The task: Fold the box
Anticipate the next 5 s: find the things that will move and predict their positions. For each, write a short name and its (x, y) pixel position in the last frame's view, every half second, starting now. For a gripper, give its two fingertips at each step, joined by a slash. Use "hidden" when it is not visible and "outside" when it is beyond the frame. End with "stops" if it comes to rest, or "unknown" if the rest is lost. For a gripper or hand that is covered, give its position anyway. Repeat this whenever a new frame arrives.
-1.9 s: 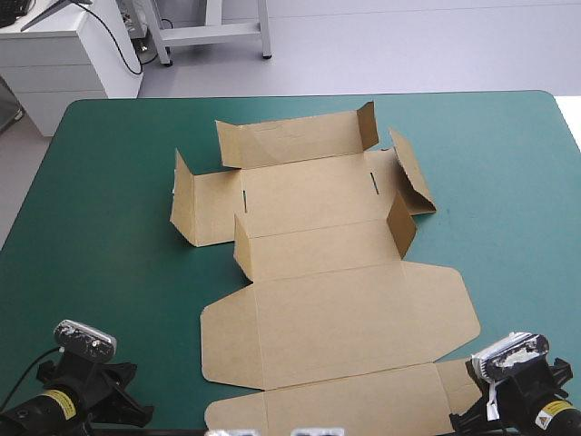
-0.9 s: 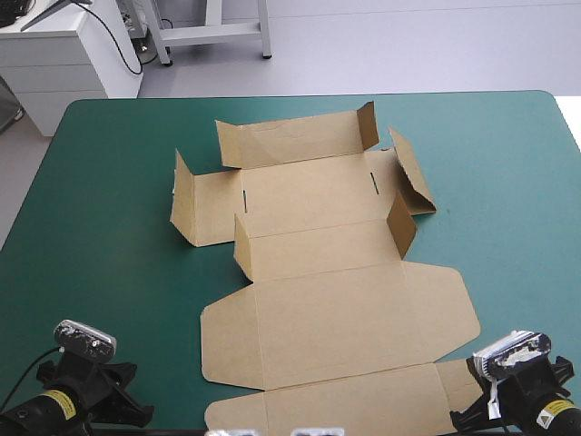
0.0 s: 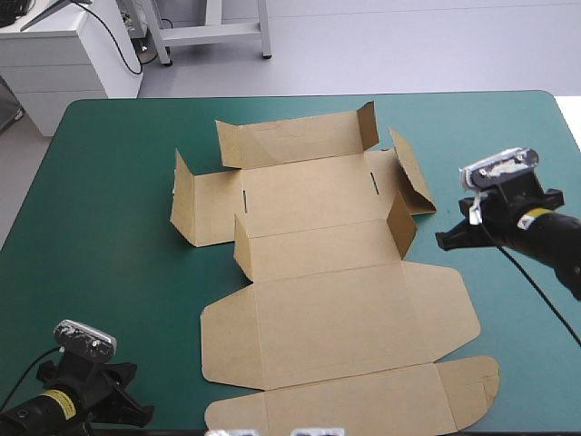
brown cardboard box: (330, 277) (330, 277) (330, 277) (330, 277) (330, 277) (330, 277) (332, 273) (333, 282) (333, 293) (315, 300) (311, 290)
right gripper: (461, 205)/(466, 201) (419, 164)/(430, 157) (398, 173)/(420, 161) (399, 179)/(424, 166) (399, 177)/(424, 166) (408, 171)/(416, 167) (384, 144)/(390, 140) (347, 148)/(351, 144) (308, 159)/(311, 154) (274, 172)/(276, 167) (258, 173)/(258, 167)

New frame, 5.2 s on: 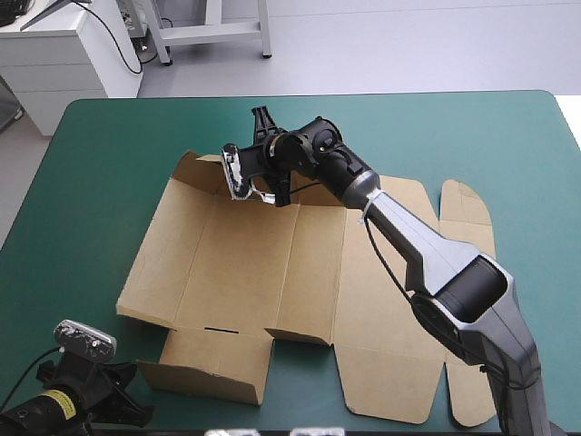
brown cardboard box: (309, 285) (316, 276) (321, 271) stops
left gripper: (113, 383)/(119, 387) (113, 383)/(119, 387) (113, 383)/(119, 387) (113, 383)/(119, 387) (113, 383)/(119, 387) (113, 383)/(119, 387) (113, 383)/(119, 387) (113, 383)/(119, 387) (102, 355)/(107, 358) (91, 304)/(95, 308) (131, 250)/(137, 256)
right gripper: (251, 173)/(251, 167) (249, 174)/(248, 169) (261, 166)/(263, 157) (284, 152)/(290, 136) (306, 138)/(317, 116) (355, 146)/(371, 126) (406, 154)/(426, 137) (449, 225)/(460, 217) (473, 276)/(479, 270) (481, 296)/(486, 292) (481, 297)/(486, 292)

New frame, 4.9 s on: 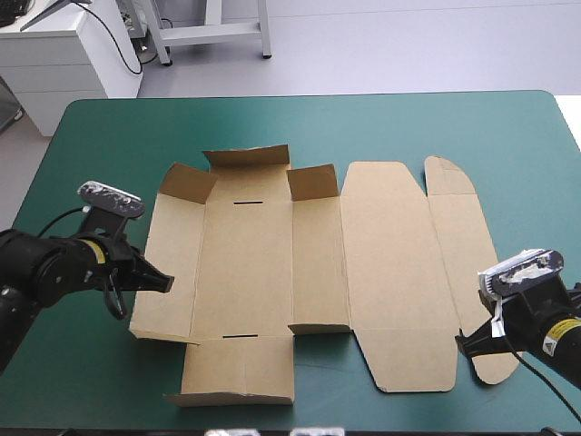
brown cardboard box: (322, 268) (322, 268) (322, 268) (322, 268) (322, 268) (323, 268) (333, 264) (354, 256) (371, 251) (358, 290) (337, 295)
left gripper: (133, 252)/(137, 255) (125, 241)/(137, 259) (135, 261)/(148, 268) (145, 282)/(159, 277) (156, 296)/(168, 285) (165, 295)/(175, 291) (183, 268)/(190, 268) (209, 213)/(214, 215) (235, 163)/(239, 167) (267, 175)/(270, 180) (265, 169)/(267, 174)
right gripper: (481, 296)/(486, 292) (483, 300)/(487, 295) (483, 300)/(488, 296) (483, 301)/(488, 297) (483, 302)/(488, 297) (483, 302)/(488, 297) (483, 300)/(487, 296) (482, 298)/(487, 294) (483, 295)/(487, 291) (491, 286)/(496, 282) (496, 276)/(500, 271)

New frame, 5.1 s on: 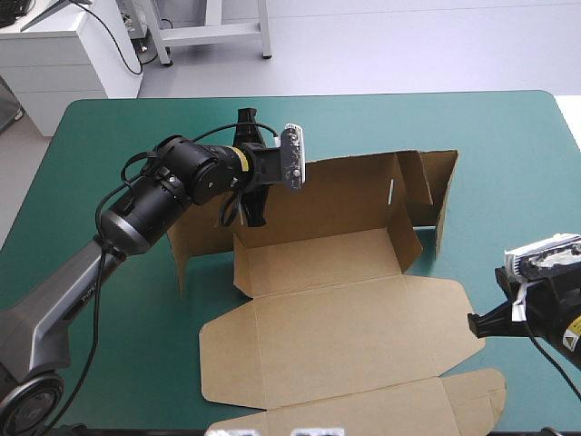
brown cardboard box: (335, 296) (330, 302) (320, 307) stops
left gripper: (265, 168)/(267, 173) (272, 176)/(274, 181) (268, 190)/(268, 195) (266, 192)/(266, 198) stops
right gripper: (497, 274)/(500, 270) (497, 274)/(500, 270) (482, 264)/(486, 258) (461, 214)/(465, 208) (439, 153)/(443, 149) (427, 162)/(431, 158) (416, 186)/(421, 182) (408, 213)/(413, 209) (394, 234)/(406, 222) (379, 246)/(404, 226) (373, 244)/(399, 226)

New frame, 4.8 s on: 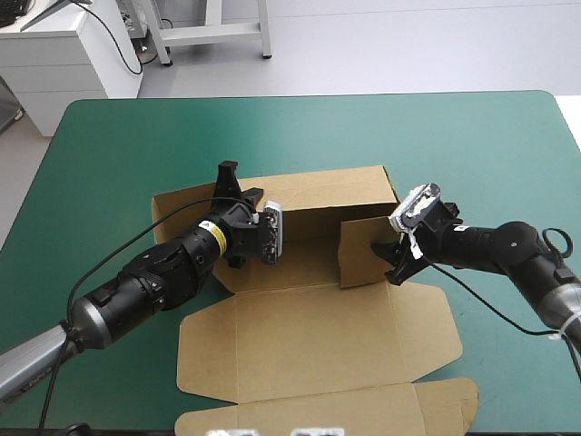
brown cardboard box: (317, 305) (317, 305) (318, 305) (322, 312) (324, 318) (324, 318) (340, 303) (347, 300) (350, 284) (348, 280) (348, 280)
left gripper: (262, 191)/(262, 196) (264, 193)/(264, 198) (267, 195)/(267, 206) (282, 200)/(283, 231) (309, 237)/(308, 253) (211, 185)/(214, 191) (97, 176)/(101, 180) (93, 186)/(97, 191) stops
right gripper: (371, 246)/(399, 226) (376, 239)/(398, 225) (380, 233)/(395, 224) (381, 230)/(390, 225) (380, 230)/(389, 225) (380, 230)/(389, 224) (409, 215)/(418, 211) (409, 211)/(417, 208) (395, 196)/(405, 191) (399, 182)/(419, 178) (393, 198)/(409, 193)

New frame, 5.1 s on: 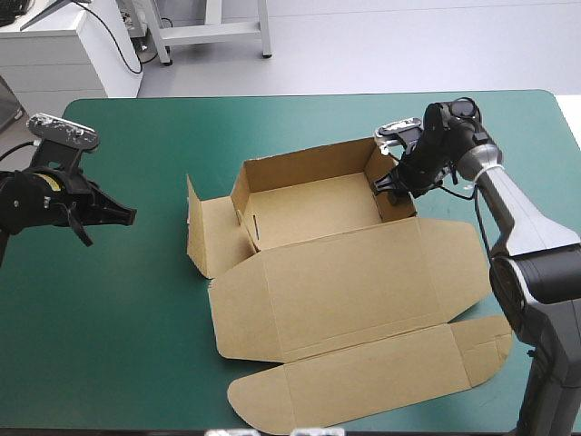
brown cardboard box: (348, 280) (350, 281) (359, 291) (365, 256) (399, 227) (403, 239) (406, 236) (400, 227) (392, 220) (370, 216) (351, 211)
left gripper: (93, 188)/(97, 193) (97, 190)/(101, 194) (97, 192)/(101, 197) (88, 194)/(92, 199) (113, 203)/(117, 208) (195, 208)/(198, 212) (243, 191)/(244, 196) (269, 175)/(269, 180) (265, 157)/(268, 166) (259, 149)/(263, 158) (256, 145)/(260, 151)
right gripper: (392, 201)/(407, 195) (394, 199)/(403, 194) (394, 200)/(403, 195) (419, 166)/(427, 162) (474, 145)/(482, 141) (477, 155)/(485, 151) (477, 153)/(485, 149) (475, 147)/(483, 144) (471, 143)/(479, 139) (445, 140)/(453, 137) (420, 137)/(428, 134)

